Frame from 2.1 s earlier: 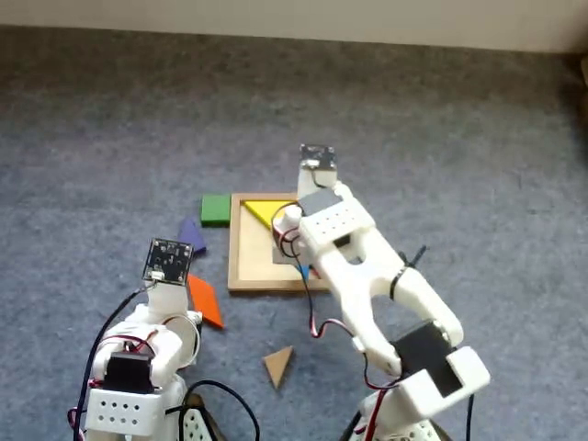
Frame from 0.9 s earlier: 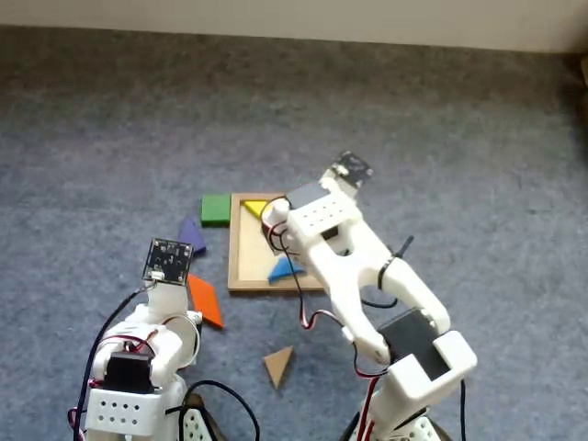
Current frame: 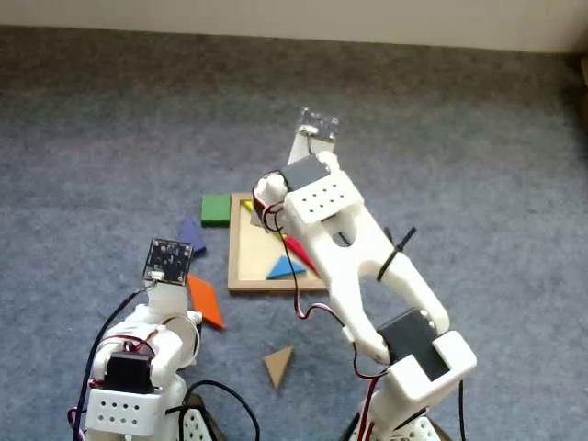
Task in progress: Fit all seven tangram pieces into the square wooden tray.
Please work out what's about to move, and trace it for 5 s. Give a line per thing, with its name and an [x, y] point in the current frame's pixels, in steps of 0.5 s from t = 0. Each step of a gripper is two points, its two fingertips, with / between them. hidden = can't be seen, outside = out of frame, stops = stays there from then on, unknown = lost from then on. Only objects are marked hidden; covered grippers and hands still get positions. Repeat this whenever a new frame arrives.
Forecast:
small blue triangle: [285, 269] [288, 271] [297, 272] [310, 277] [315, 279] stops
left gripper: [172, 310]/[184, 311] [172, 310]/[184, 311] [172, 310]/[184, 311] [172, 310]/[184, 311] [172, 310]/[184, 311] [172, 310]/[184, 311] [172, 310]/[184, 311] [172, 310]/[184, 311] [158, 291]/[171, 293] [143, 252]/[158, 255] [149, 227]/[171, 232]
right gripper: [282, 230]/[257, 225] [277, 256]/[257, 253] [283, 271]/[266, 270] [294, 263]/[276, 262] [326, 258]/[306, 257] [368, 281]/[350, 278] [394, 316]/[377, 311] [397, 324]/[381, 319] stops

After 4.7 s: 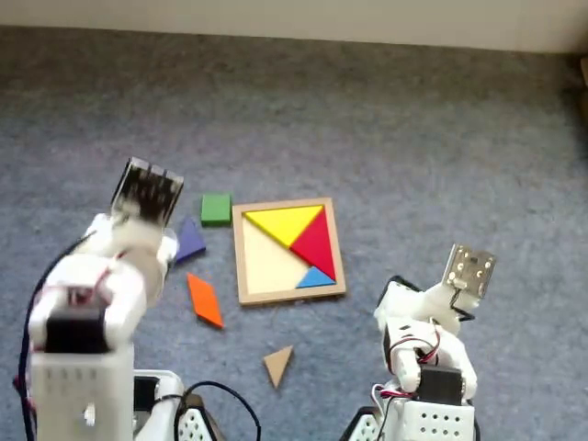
green square: [216, 209] [216, 209] [216, 209] [216, 209] [208, 209] [201, 209] [200, 208] [227, 212] [264, 251] [267, 256] [271, 261]
left gripper: [140, 233]/[155, 238] [155, 223]/[182, 228] [171, 213]/[209, 218] [187, 203]/[236, 208] [183, 204]/[228, 209] [180, 205]/[220, 210] [182, 204]/[218, 209] [212, 206]/[247, 216] [249, 241]/[283, 259] [251, 240]/[286, 259] [253, 239]/[289, 258]

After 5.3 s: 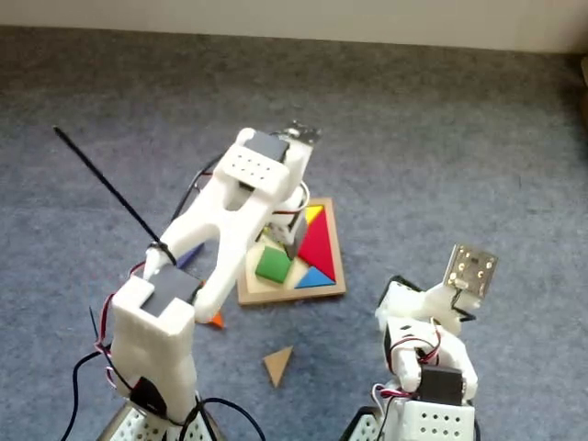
green square: [274, 265] [283, 268] [291, 272] [298, 273] [300, 273] [300, 273] [300, 273] hidden hidden [300, 273] [300, 273]
left gripper: [254, 239]/[291, 258] [259, 246]/[287, 262] [264, 253]/[283, 266] [280, 249]/[292, 258] [278, 248]/[291, 256] [263, 307]/[277, 317] [267, 353]/[281, 364] [268, 356]/[282, 367] [269, 358]/[283, 368] [263, 351]/[278, 361] [238, 334]/[253, 343]

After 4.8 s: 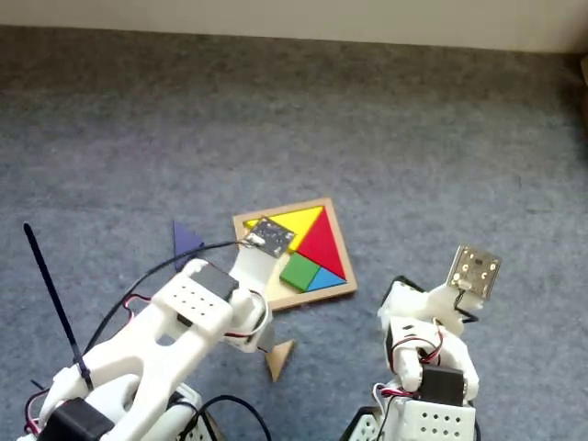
left gripper: [254, 342]/[268, 352] [245, 339]/[259, 350] [255, 350]/[267, 362] [262, 356]/[276, 367] [269, 358]/[288, 367] [270, 359]/[295, 370] [266, 361]/[299, 374] [264, 363]/[293, 378] [263, 360]/[286, 374] [262, 358]/[280, 370] [261, 357]/[279, 369]

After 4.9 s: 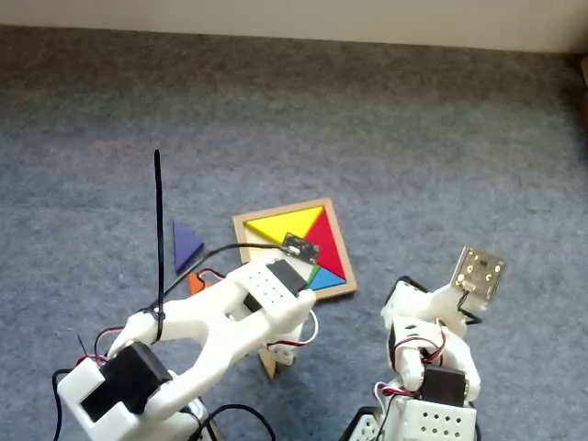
small tan triangle: [271, 356] [266, 352] [268, 332] [269, 316] hidden [271, 264] hidden [256, 250] [259, 250] [267, 252] [281, 254]
left gripper: [262, 358]/[280, 370] [256, 353]/[274, 365] [259, 332]/[275, 346] [261, 309]/[274, 324] [259, 272]/[261, 290] [261, 261]/[260, 279] [251, 256]/[254, 273] [247, 237]/[258, 251] [248, 239]/[260, 253] [258, 242]/[271, 255] [269, 246]/[284, 260]

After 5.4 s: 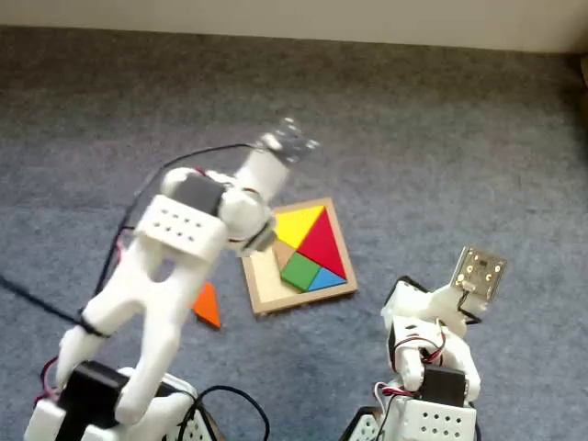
orange parallelogram: [205, 300] [205, 300] [205, 300] [205, 300] [197, 303] [204, 265] [242, 251] [259, 248] stops
left gripper: [252, 233]/[267, 249] [156, 242]/[206, 254] [159, 297]/[214, 313] [168, 297]/[221, 310] [184, 299]/[214, 311] [191, 266]/[220, 275] [229, 252]/[257, 260] [246, 242]/[287, 244] [227, 238]/[277, 236] [194, 237]/[245, 233] [162, 235]/[213, 231]

